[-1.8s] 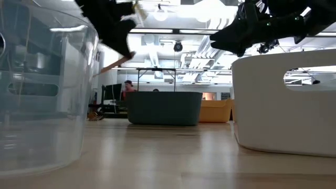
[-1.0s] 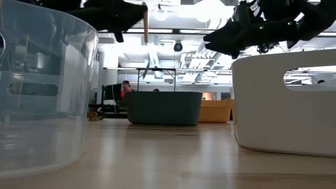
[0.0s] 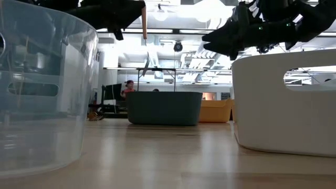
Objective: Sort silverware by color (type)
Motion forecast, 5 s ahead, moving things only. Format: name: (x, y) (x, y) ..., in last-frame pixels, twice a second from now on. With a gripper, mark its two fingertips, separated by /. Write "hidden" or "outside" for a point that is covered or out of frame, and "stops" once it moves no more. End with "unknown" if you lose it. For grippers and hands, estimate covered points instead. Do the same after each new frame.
wooden-handled knife: (145, 40) (175, 49) (196, 66) (203, 94) (209, 109) stops
robot's left gripper: (146, 9)/(146, 6) (176, 28)/(177, 27) (205, 50)/(206, 51) (207, 73)/(208, 74) (200, 67)/(203, 71) (169, 30)/(172, 27) (130, 12)/(129, 5) (127, 13)/(126, 7) stops
robot's right gripper: (202, 39)/(203, 46) (206, 21)/(206, 29) (207, 20)/(206, 28) (207, 20)/(206, 28) (207, 21)/(206, 29) (207, 19)/(206, 27) (207, 19)/(206, 27) (207, 21)/(206, 29) (231, 71)/(238, 74) (285, 107)/(297, 105) (298, 122)/(312, 120)

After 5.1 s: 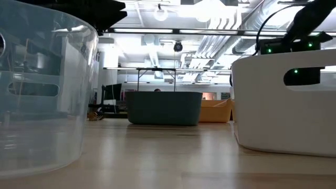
wooden-handled fork: hidden hidden hidden hidden hidden hidden hidden (200, 43) (199, 42) (197, 41) (199, 50)
robot's right gripper: (298, 124)/(312, 123) (300, 127)/(310, 126) (298, 126)/(302, 125) (286, 116)/(290, 115) (248, 76)/(251, 76) (245, 72)/(247, 72) (215, 27)/(216, 30) (192, 17)/(193, 20) (185, 6)/(186, 10) (185, 6)/(186, 9) (186, 14)/(187, 17)

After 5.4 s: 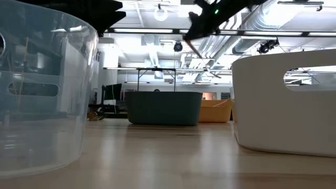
wooden-handled fork: (202, 59) (202, 87) (205, 92) (208, 100) (211, 109) stops
robot's left gripper: (126, 14)/(124, 6) (126, 14)/(124, 7) (126, 15)/(124, 7) (126, 15)/(124, 7) (126, 15)/(124, 8) (126, 15)/(124, 8) (127, 19)/(125, 13) (126, 24)/(126, 20) (127, 29)/(126, 25) (126, 32)/(127, 29) (126, 34)/(127, 31)
robot's right gripper: (184, 39)/(186, 40) (180, 77)/(182, 76) (185, 85)/(187, 85) (184, 86)/(186, 85) (183, 86)/(186, 85) (210, 72)/(212, 72) (206, 41)/(207, 45) (207, 38)/(207, 42) (207, 37)/(207, 41) stops

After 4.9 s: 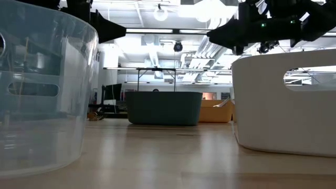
robot's left gripper: (126, 33)/(127, 31) (125, 33)/(127, 31) (125, 34)/(127, 31) (125, 34)/(127, 32) (114, 60)/(119, 59) (87, 99)/(91, 104) (98, 109)/(98, 116) (98, 110)/(99, 116) stops

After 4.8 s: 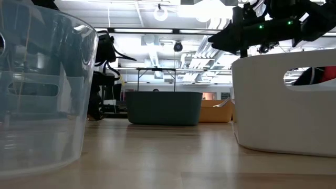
wooden-handled fork: (92, 116) (92, 116) (92, 116) (92, 116) (92, 116) (90, 116) (92, 113) (101, 106) (110, 83) (120, 56) (134, 40)
robot's left gripper: (97, 112)/(98, 118) (97, 112)/(98, 117) (97, 112)/(99, 117) (93, 114)/(97, 119) (92, 114)/(97, 117) (95, 113)/(96, 113) (101, 106)/(101, 106) (104, 94)/(104, 94) (111, 69)/(111, 69) (106, 25)/(106, 25) outside

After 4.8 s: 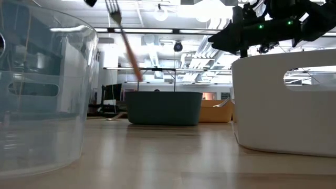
wooden-handled fork: (126, 40) (147, 41) (160, 51) (165, 51) (193, 60) hidden hidden hidden hidden hidden hidden
robot's left gripper: outside outside (166, 16)/(166, 16) (171, 15)/(171, 15) (190, 15)/(190, 15) (197, 30)/(197, 30) (173, 45)/(174, 44) (150, 38)/(151, 35) (138, 29)/(138, 26) stops
robot's right gripper: (208, 40)/(210, 45) (208, 40)/(210, 45) (208, 29)/(209, 35) (208, 28)/(209, 34) (208, 27)/(209, 34) (208, 29)/(209, 34) (208, 38)/(210, 44) (201, 67)/(204, 72) (193, 78)/(197, 82) (193, 95)/(199, 101) (187, 92)/(193, 99)

